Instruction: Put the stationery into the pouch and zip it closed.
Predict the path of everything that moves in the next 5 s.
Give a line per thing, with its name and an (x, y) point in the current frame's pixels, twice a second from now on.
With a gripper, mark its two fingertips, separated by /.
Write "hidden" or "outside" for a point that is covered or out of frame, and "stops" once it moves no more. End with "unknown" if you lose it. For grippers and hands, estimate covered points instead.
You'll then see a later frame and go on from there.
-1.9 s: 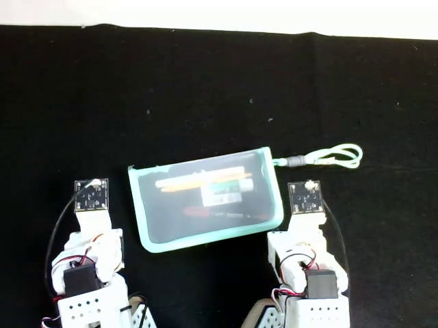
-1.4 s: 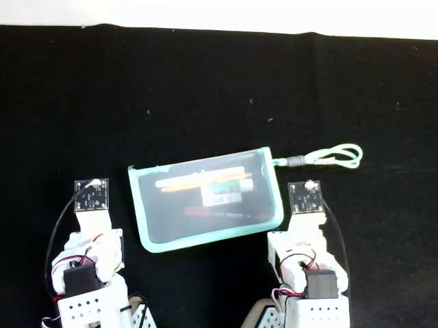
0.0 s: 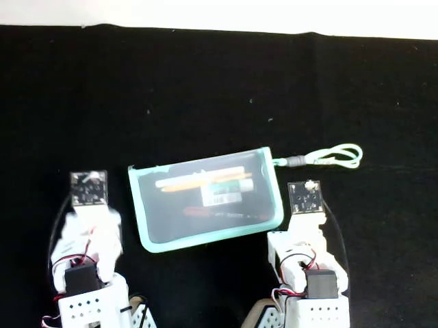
left gripper: (105, 217)/(99, 217) (102, 191)/(96, 191) (101, 189)/(96, 189) (101, 188)/(95, 188) (98, 191)/(92, 190) (98, 197)/(93, 196) (98, 203)/(93, 202) (99, 206)/(93, 205) (100, 197)/(94, 195) (100, 193)/(94, 191) (104, 193)/(99, 191)
right gripper: (281, 232)/(287, 232) (281, 232)/(287, 232) (281, 226)/(286, 226) (280, 194)/(286, 194) (286, 189)/(292, 188) (297, 192)/(304, 191) (308, 195)/(317, 193) (320, 193)/(331, 191) (333, 172)/(352, 171) (340, 160)/(364, 161) (338, 158)/(364, 161)

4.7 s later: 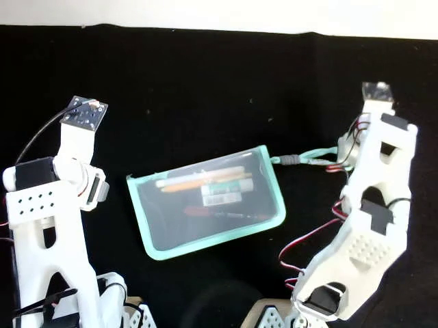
translucent mint zipper pouch: (207, 202) (207, 202) (207, 202) (207, 202) (207, 202) (209, 203) (212, 205) (220, 198) (236, 180) (222, 181) (214, 186)
left gripper: (100, 193)/(94, 191) (107, 193)/(102, 191) (109, 193)/(104, 191) (111, 193)/(105, 191) (111, 193)/(105, 191) (111, 193)/(105, 191) (111, 193)/(105, 191) (110, 189)/(104, 187) (107, 178)/(101, 176) (109, 150)/(103, 150) (102, 147)/(96, 148)
right gripper: (340, 158)/(366, 159) (337, 158)/(363, 162) (332, 156)/(356, 161) (327, 154)/(349, 160) (327, 154)/(337, 157) (345, 159)/(352, 161) (355, 138)/(361, 140) (356, 86)/(363, 88) (326, 41)/(334, 41) (285, 41)/(294, 40) (262, 27)/(271, 26)

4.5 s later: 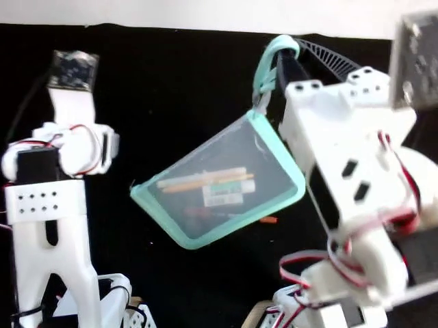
translucent mint zipper pouch: (222, 181) (214, 186) (206, 191) (198, 196) (226, 158) (251, 134) (272, 130) (293, 126) (272, 125) (253, 124) (250, 116)
left gripper: (109, 150)/(103, 150) (102, 147)/(96, 148) (95, 144)/(90, 145) (88, 141)/(83, 143) (88, 141)/(83, 143) (89, 142)/(84, 144) (91, 144)/(85, 146) (92, 146)/(87, 148) (92, 146)/(87, 148) (99, 148)/(93, 150) (116, 148)/(108, 148)
right gripper: (285, 41)/(294, 40) (262, 27)/(271, 26) (239, 14)/(249, 13) (216, 0)/(227, 0) (264, 0)/(276, 0) (296, 0)/(308, 0) (304, 0)/(315, 0) (313, 0)/(322, 0) (286, 0)/(296, 0) (266, 0)/(275, 0) (268, 0)/(278, 0)

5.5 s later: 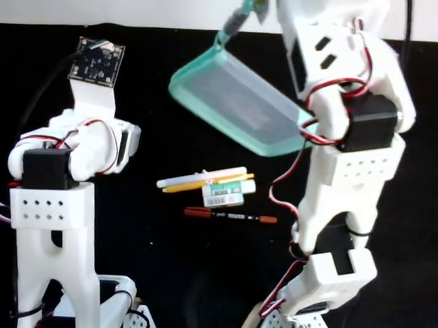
translucent mint zipper pouch: (241, 103) (246, 111) (246, 104) (255, 119) (248, 158) (252, 166) (240, 164) (234, 162) stops
brown marker: (230, 215) (230, 215) (230, 215) (230, 215) (230, 215) (230, 216) (229, 222) (229, 226) stops
left gripper: (131, 140)/(120, 137) (168, 133)/(134, 126) (176, 116)/(132, 110) (193, 104)/(152, 97) (214, 94)/(176, 83) (230, 88)/(192, 77) (209, 94)/(175, 88) (182, 93)/(153, 95) (168, 86)/(136, 91) (149, 95)/(115, 104) (149, 109)/(106, 124)
right gripper: (275, 0)/(285, 0) (287, 0)/(297, 0) (295, 0)/(305, 0) (280, 3)/(290, 2) (210, 18)/(221, 14) (218, 0)/(231, 0) stops

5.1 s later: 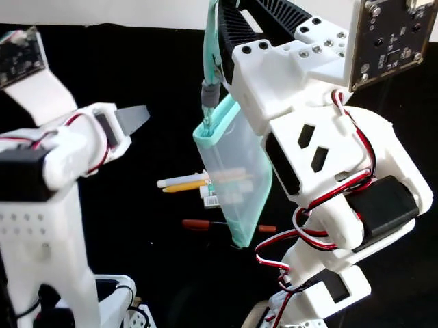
translucent mint zipper pouch: (234, 165) (235, 165) (236, 165) (241, 167) (225, 154) (209, 140) (193, 126) (300, 174) (287, 165) (282, 157) (277, 150)
brown marker: (229, 226) (229, 226) (229, 226) (229, 226) (232, 224) (236, 222) (240, 219) stops
left gripper: (149, 113)/(103, 130) (175, 119)/(119, 137) (201, 126)/(136, 144) (221, 141)/(157, 150) (196, 135)/(152, 141) (172, 129)/(147, 131) (147, 123)/(142, 121) (132, 159)/(127, 157) (136, 156)/(130, 154) (166, 146)/(141, 151) (197, 136)/(151, 148)
right gripper: (220, 0)/(232, 0) (221, 0)/(233, 0) (222, 0)/(234, 0) (233, 0)/(245, 0) (246, 0)/(258, 0) (259, 0)/(271, 0) (272, 0)/(284, 0) (345, 0)/(357, 0) (353, 0)/(365, 0) stops

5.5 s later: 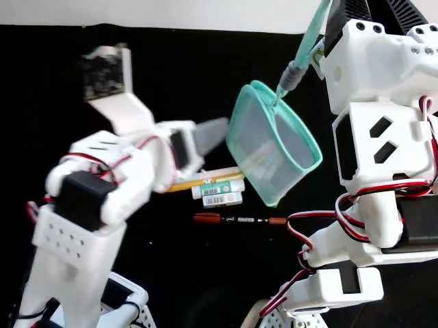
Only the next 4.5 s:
translucent mint zipper pouch: (272, 143) (277, 141) (277, 141) (276, 142) (271, 146) (254, 149) (229, 146) (215, 150) (219, 162) (217, 163)
green and white glue stick: (218, 189) (218, 189) (218, 189) (218, 189) (218, 189) hidden hidden (201, 191) (196, 193) (196, 193)
left gripper: (228, 125)/(162, 144) (268, 134)/(203, 147) (290, 128)/(223, 141) (303, 129)/(237, 140) (297, 147)/(238, 150) (266, 162)/(222, 160) (223, 165)/(203, 161) (196, 172)/(190, 167) (192, 183)/(186, 178) (190, 184)/(185, 179)
right gripper: (350, 0)/(363, 0) (350, 0)/(363, 0) (341, 0)/(354, 0) (335, 0)/(347, 0) (335, 0)/(347, 0) (341, 0)/(354, 0) (358, 0)/(370, 0) (367, 0)/(380, 0) (366, 0)/(387, 0) (370, 0)/(424, 0)

